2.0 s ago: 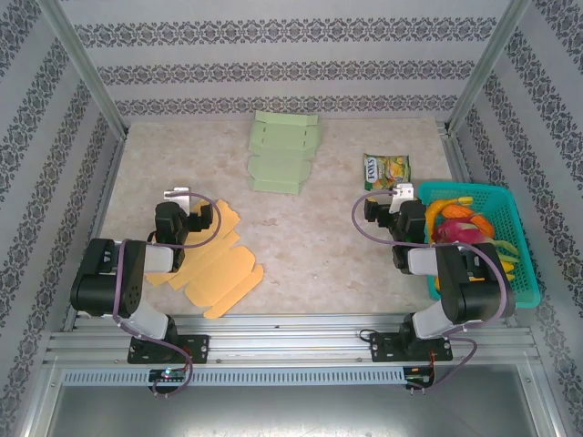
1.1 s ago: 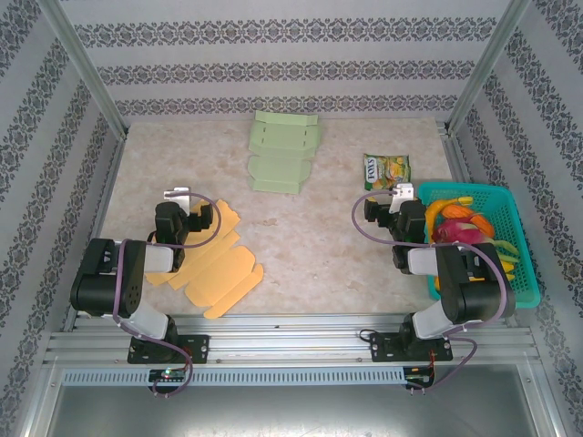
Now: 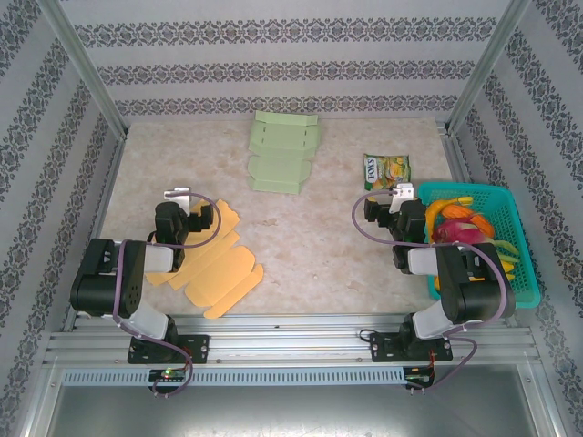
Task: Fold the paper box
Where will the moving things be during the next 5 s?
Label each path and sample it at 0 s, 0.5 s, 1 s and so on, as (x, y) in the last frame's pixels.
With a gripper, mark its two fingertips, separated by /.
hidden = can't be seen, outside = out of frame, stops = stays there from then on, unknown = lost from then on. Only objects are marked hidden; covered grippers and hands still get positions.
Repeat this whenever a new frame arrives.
light green paper box: (283, 152) (283, 152) (283, 152) (283, 152) (283, 152) (284, 154) (294, 172) (303, 190) (305, 194) stops
robot's left gripper: (175, 203)/(206, 204) (161, 194)/(193, 188) (170, 196)/(197, 181) (185, 206)/(212, 192) (182, 206)/(209, 190) (182, 211)/(207, 194) (184, 214)/(209, 197) (218, 209)/(245, 198) (246, 181)/(273, 174) (265, 175)/(284, 172) (276, 172)/(277, 172)
robot's right gripper: (373, 198)/(404, 198) (378, 188)/(412, 190) (314, 170)/(345, 162) (265, 175)/(291, 164) (263, 183)/(288, 173) (263, 186)/(289, 182) (278, 209)/(305, 203) (285, 244)/(313, 233) (317, 224)/(350, 214) (327, 230)/(360, 221) (327, 230)/(359, 221)

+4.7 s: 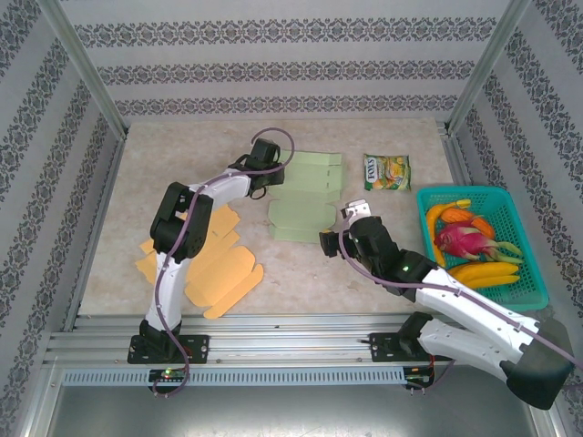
light green paper box: (305, 196) (304, 195) (300, 200) (298, 212) (301, 218) (302, 220) (302, 220) (302, 221) (303, 220) (305, 216) (304, 215)
robot's left gripper: (269, 174)/(278, 173) (271, 178)/(272, 179) (258, 179)/(259, 180) (256, 188)/(256, 188) (262, 191)/(262, 191) (262, 191)/(263, 191) (263, 191)/(263, 191) (263, 191)/(263, 191) (253, 184)/(264, 190) (267, 188)/(274, 191) (292, 198)/(296, 199)
robot's right gripper: (327, 231)/(359, 222) (329, 227)/(356, 219) (307, 192)/(319, 180) (314, 177)/(317, 159) (328, 181)/(329, 166) (332, 187)/(332, 177) (335, 186)/(335, 178) (334, 189)/(334, 184) (336, 188)/(336, 188) (337, 180)/(337, 180) (338, 186)/(338, 186)

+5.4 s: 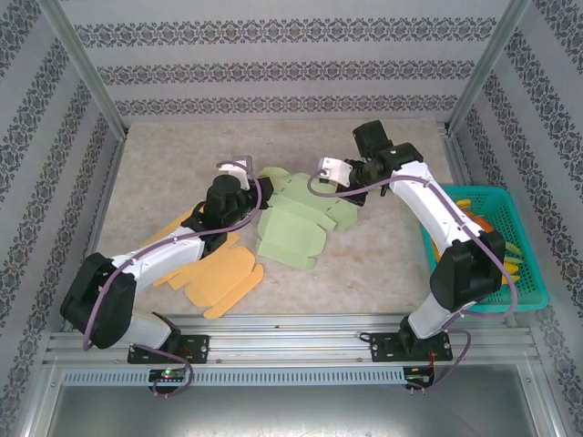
light green paper box: (300, 216) (295, 215) (293, 216) (292, 217) (291, 216) (291, 218) (292, 220) (307, 219) (308, 227) (313, 231) (311, 221)
robot's left gripper: (267, 180)/(271, 179) (271, 177)/(275, 176) (285, 180)/(289, 180) (254, 192)/(257, 192) (248, 196)/(252, 196) (267, 193)/(270, 192) (266, 192)/(270, 191) (235, 206)/(241, 205) (240, 211)/(247, 211) (250, 210)/(257, 209) (261, 212)/(271, 213)
robot's right gripper: (337, 192)/(337, 192) (331, 193)/(331, 193) (322, 192)/(322, 192) (325, 193)/(325, 193) (323, 197)/(323, 197) (320, 201)/(320, 201) (324, 198)/(324, 198) (330, 190)/(330, 190) (325, 186)/(325, 186) (324, 190)/(324, 190) (321, 181)/(321, 181)

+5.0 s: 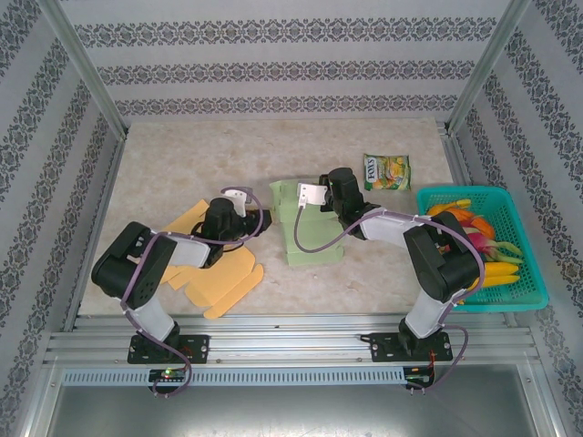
light green paper box: (311, 221) (311, 221) (311, 220) (310, 220) (308, 221) (307, 224) (301, 225) (296, 226) stops
robot's left gripper: (261, 211)/(271, 212) (263, 205)/(273, 206) (267, 205)/(278, 207) (273, 207)/(284, 209) (273, 205)/(285, 207) (269, 202)/(281, 204) (265, 202)/(268, 202) (263, 201)/(266, 201) (254, 204)/(267, 203) (250, 202)/(266, 203) (259, 199)/(274, 201)
robot's right gripper: (322, 181)/(322, 181) (320, 180)/(320, 180) (320, 180)/(320, 180) (317, 182)/(317, 182) (315, 185)/(315, 185) (314, 187)/(314, 187) (311, 189)/(311, 189) (309, 190)/(309, 190) (310, 192)/(310, 192) (317, 197)/(317, 197) (316, 197)/(316, 197)

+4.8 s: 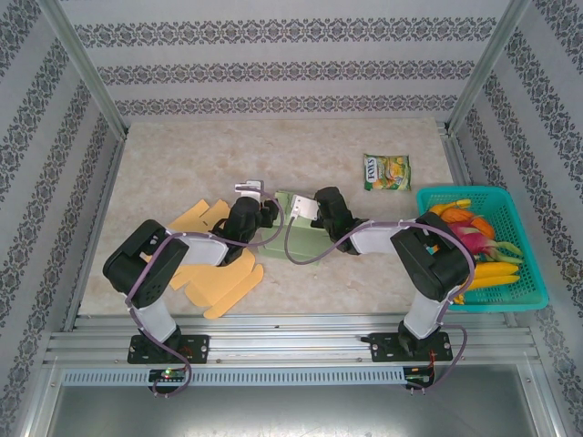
robot's left gripper: (257, 198)/(272, 199) (261, 199)/(275, 201) (267, 196)/(269, 196) (262, 198)/(274, 199) (260, 207)/(274, 208) (267, 208)/(268, 208) (258, 204)/(270, 206) (260, 203)/(277, 207) (255, 199)/(268, 202) (263, 197)/(274, 199) (270, 200)/(272, 201)

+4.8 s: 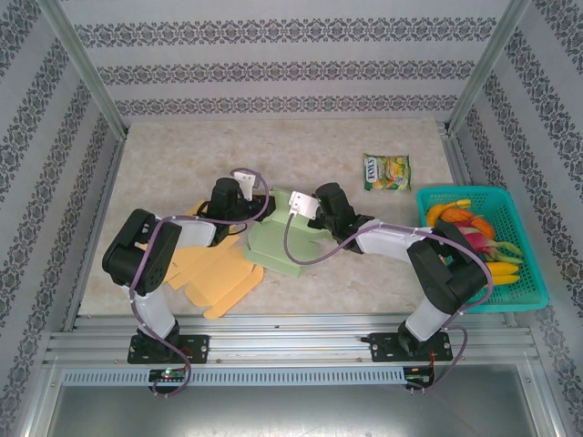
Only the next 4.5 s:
robot's left gripper: (266, 198)/(274, 199) (272, 200)/(274, 201) (269, 197)/(271, 198) (261, 201)/(263, 202) (251, 208)/(253, 208) stops
robot's right gripper: (311, 200)/(311, 200) (313, 201)/(313, 201) (310, 199)/(310, 199) (316, 198)/(320, 192) (320, 199)/(329, 195) (291, 192)/(302, 191) (294, 191)/(305, 190) (294, 193)/(306, 193) (288, 193)/(298, 195) (305, 206)/(316, 207)

